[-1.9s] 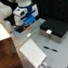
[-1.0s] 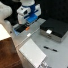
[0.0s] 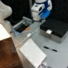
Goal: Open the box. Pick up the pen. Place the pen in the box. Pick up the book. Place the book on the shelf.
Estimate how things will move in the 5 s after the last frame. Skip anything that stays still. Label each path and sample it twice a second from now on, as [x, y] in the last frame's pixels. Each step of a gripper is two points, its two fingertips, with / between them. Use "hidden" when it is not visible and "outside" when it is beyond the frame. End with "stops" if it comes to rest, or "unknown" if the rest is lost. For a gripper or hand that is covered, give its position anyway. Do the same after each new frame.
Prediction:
gripper: [41, 22]/[47, 17] [45, 25]/[50, 18] [47, 29]/[51, 21] [48, 33]/[51, 25] [47, 33]/[50, 25] [46, 33]/[48, 25] [46, 33]/[49, 26] [48, 34]/[51, 27] [49, 34]/[52, 27] stops

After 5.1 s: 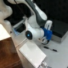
black box lid with white tab: [56, 26] [56, 26] [56, 26] [56, 26] [56, 26] [56, 26] [56, 26] [56, 25] [56, 24] [57, 21] [58, 19]
gripper: [49, 34]/[52, 27] [48, 34]/[51, 27] [48, 35]/[50, 27] [48, 35]/[50, 27] [47, 35]/[50, 27] [48, 33]/[49, 29] [49, 31]/[49, 30] [49, 31]/[49, 30] [50, 27]/[50, 26] [52, 23]/[52, 21] [53, 19]/[54, 18]

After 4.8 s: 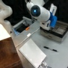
black box lid with white tab: [57, 19] [58, 18] [59, 17] [60, 16] [60, 15] [61, 14] [61, 14] [61, 14] [62, 14] [62, 13] [62, 13]
gripper: [53, 20]/[53, 19] [54, 17]/[55, 15] [56, 13]/[57, 11] [58, 10]/[58, 9] [59, 8]/[59, 6] [63, 5]/[63, 2] [65, 7]/outside [65, 8]/outside [65, 7]/outside [65, 8]/outside [65, 8]/outside

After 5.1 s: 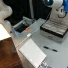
gripper: [65, 8]/outside [64, 10]/[67, 0] [61, 13]/[65, 4] [56, 16]/[60, 8] [52, 22]/[55, 15] [48, 26]/[51, 20] [49, 32]/[49, 25] [51, 37]/[49, 30] [52, 40]/[48, 33] [53, 43]/[49, 36] [54, 46]/[50, 39]

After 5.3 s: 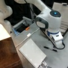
black pen: [51, 49] [51, 49] [51, 49] [51, 49] [51, 49] [51, 49] [50, 50] [49, 46] [49, 40] [49, 36] [50, 30]
gripper: [54, 47]/[50, 41] [52, 49]/[48, 42] [52, 51]/[48, 44] [52, 52]/[49, 45] [52, 53]/[49, 47] [52, 53]/[50, 48] [51, 51]/[51, 50] [50, 47]/[50, 46] [49, 41]/[49, 40] [49, 37]/[49, 35] [51, 32]/[51, 31]

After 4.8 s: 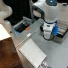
black pen: [49, 32] [51, 27] [55, 23] [56, 23] [57, 23] [57, 24] [56, 25] [55, 26] [55, 26] stops
gripper: [50, 34]/[50, 33] [53, 29]/[53, 28] [56, 24]/[57, 23] [58, 24]/[58, 23] [59, 24]/[59, 24] [59, 24]/[59, 24] [58, 26]/[58, 25] [57, 27]/[57, 26] [56, 28]/[58, 25] [54, 28]/[58, 23] [51, 26]/[55, 21]

